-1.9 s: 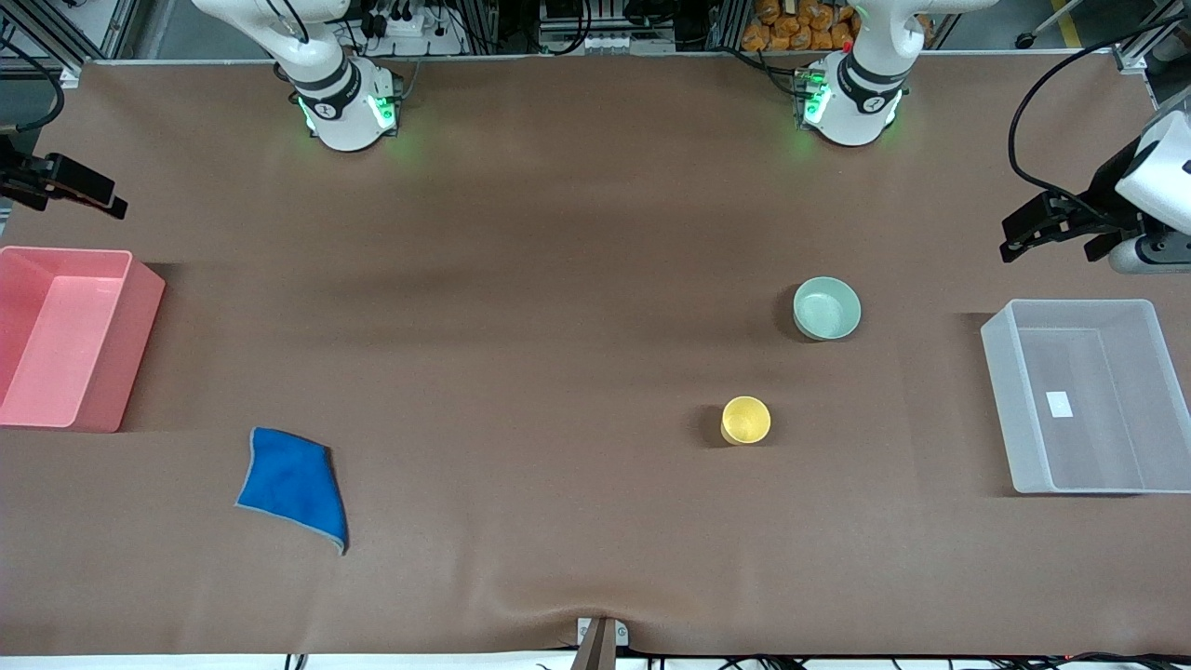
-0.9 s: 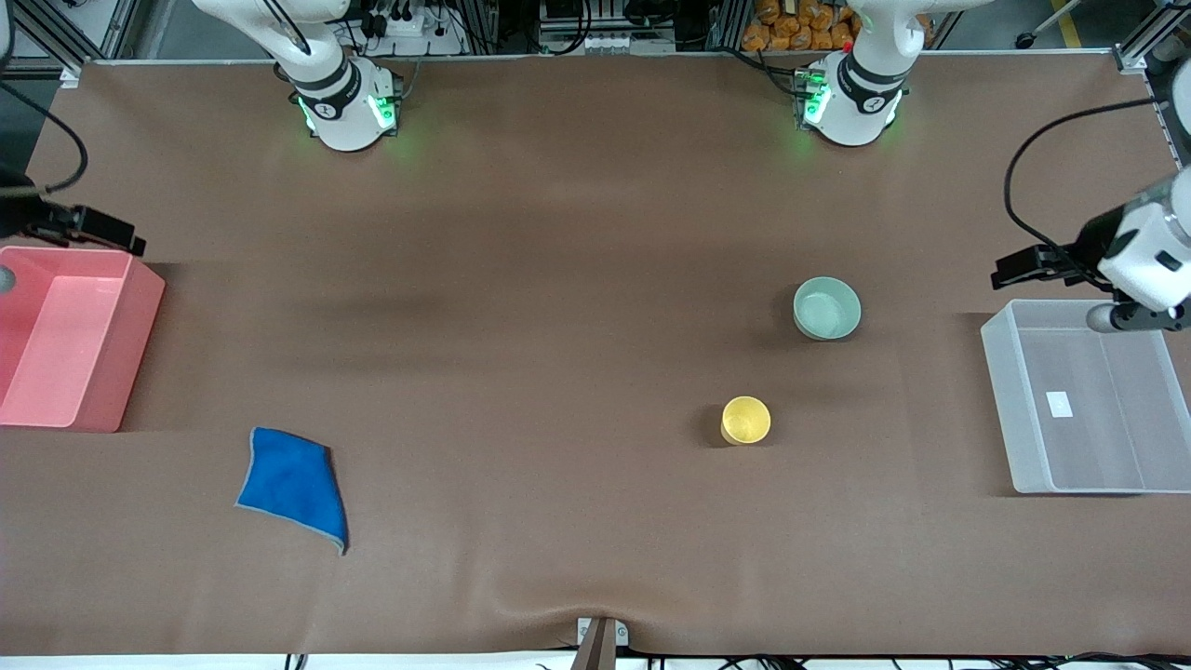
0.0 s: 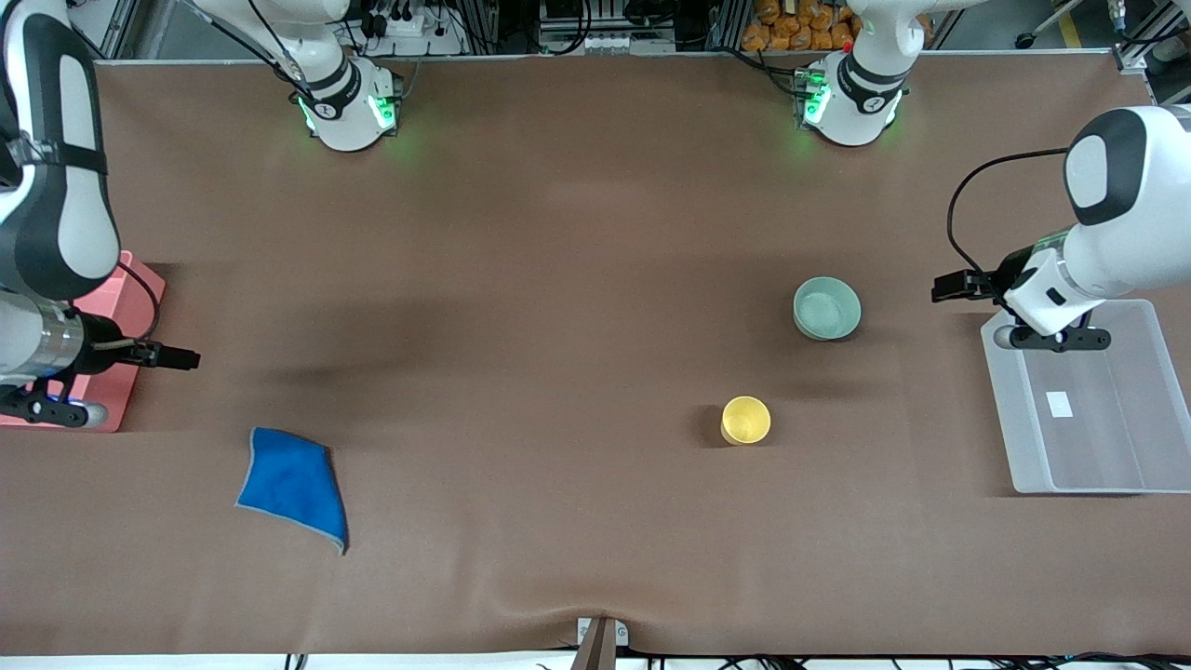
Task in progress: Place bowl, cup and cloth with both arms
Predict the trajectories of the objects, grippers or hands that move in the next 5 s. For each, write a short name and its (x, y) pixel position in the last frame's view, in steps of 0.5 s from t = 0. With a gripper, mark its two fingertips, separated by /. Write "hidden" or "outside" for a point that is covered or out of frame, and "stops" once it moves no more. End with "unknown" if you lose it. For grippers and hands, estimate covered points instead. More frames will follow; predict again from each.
pale green bowl: (826, 309) (826, 309) (826, 309) (826, 309) (826, 309) (891, 331) (1005, 352) (1101, 361) (1086, 363) (1066, 367) (1059, 369)
blue cloth: (294, 484) (294, 484) (294, 484) (294, 484) (294, 484) (291, 485) (280, 475) (259, 436) (210, 374) (156, 306) (90, 243)
robot's left gripper: (936, 296)/(991, 298) (892, 291)/(944, 292) (859, 289)/(906, 288) (822, 301)/(863, 299) (838, 308)/(852, 307) (896, 325)/(897, 324) (1034, 349)/(1036, 348) (1131, 355)/(1132, 355) (1110, 356)/(1111, 355) (1087, 360)/(1089, 359) (1078, 369)/(1094, 368)
robot's right gripper: (138, 350)/(195, 360) (156, 388)/(210, 397) (189, 439)/(240, 448) (234, 449)/(276, 461) (259, 438)/(287, 449) (275, 441)/(276, 442) (256, 443)/(257, 443) (225, 413)/(226, 413) (166, 351)/(167, 351) (100, 273)/(101, 273) (21, 205)/(23, 205)

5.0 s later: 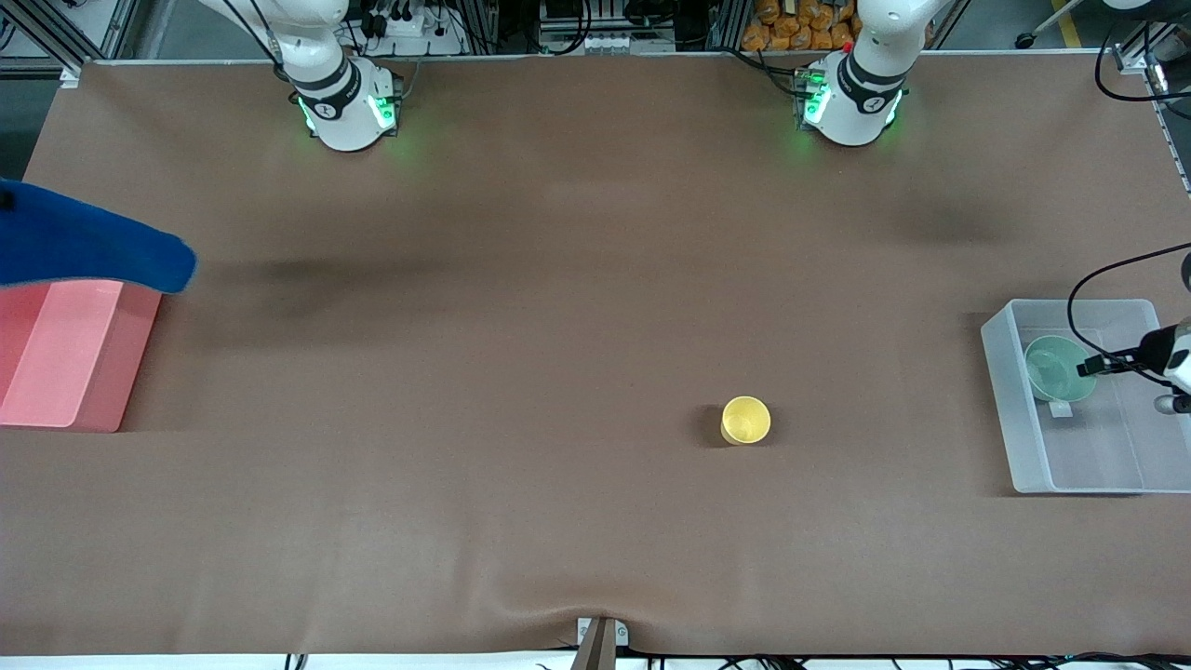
yellow cup: (744, 421) (744, 421) (744, 421) (744, 421) (744, 421) (744, 421) (744, 421) (807, 428) (884, 437) (968, 441) (1061, 434)
blue cloth: (84, 238) (32, 240) (21, 275) (24, 310) (30, 332) (39, 335) (48, 338) stops
robot's left gripper: (1081, 371)/(1100, 369) (1128, 376)/(1186, 373) (1053, 396)/(1107, 386) (907, 400)/(959, 391) (800, 401)/(853, 395) (763, 409)/(813, 404) (758, 419)/(792, 413) (779, 426)/(781, 426) (850, 437)/(852, 437) (1047, 427)/(1049, 426) (1138, 415)/(1140, 415)
robot's right gripper: (11, 201)/(13, 201) outside outside outside outside outside (9, 333)/(28, 331) outside/(15, 333) outside/(6, 323) (35, 316)/(108, 314) (132, 292)/(201, 289)

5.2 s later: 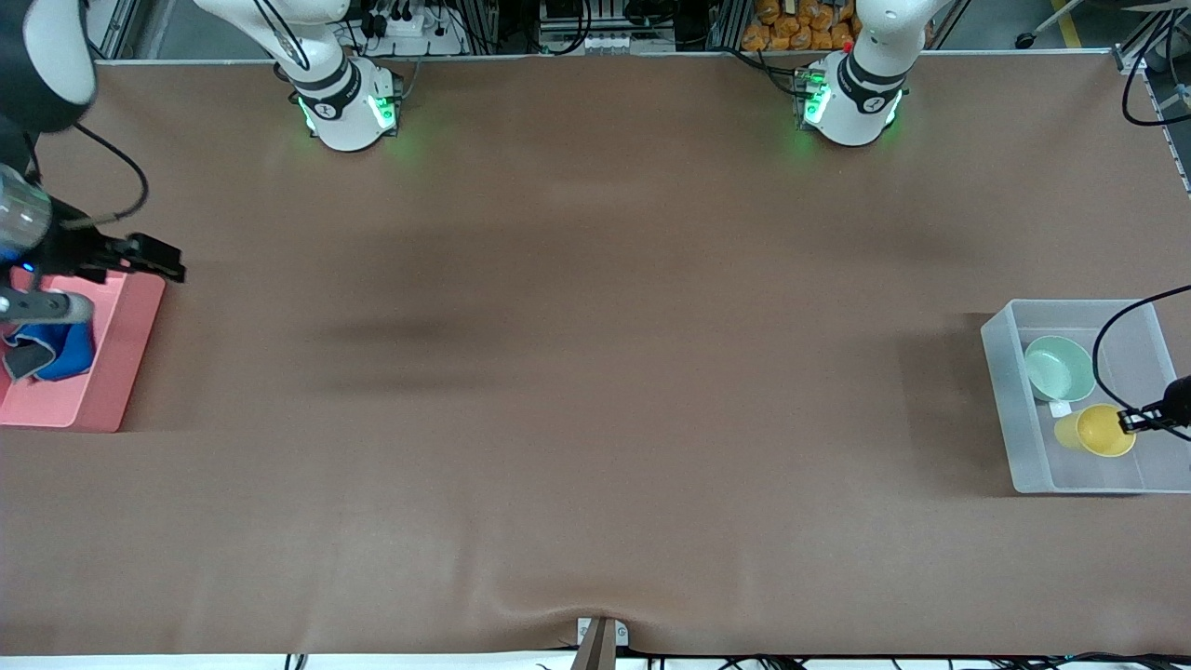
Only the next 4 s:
robot's left gripper: (1126, 427)/(1128, 426) (1103, 445)/(1105, 445) (1083, 447)/(1116, 442) (1109, 448)/(1171, 438) (1144, 435)/outside (1093, 412)/(1160, 402) (1027, 417)/(1092, 401) (1023, 353)/(1095, 338) (1000, 263)/(1074, 253)
robot's right gripper: (110, 277)/(182, 275) (42, 217)/(118, 225) (36, 201)/(106, 211) (34, 195)/(106, 203) (14, 188)/(89, 198) stops

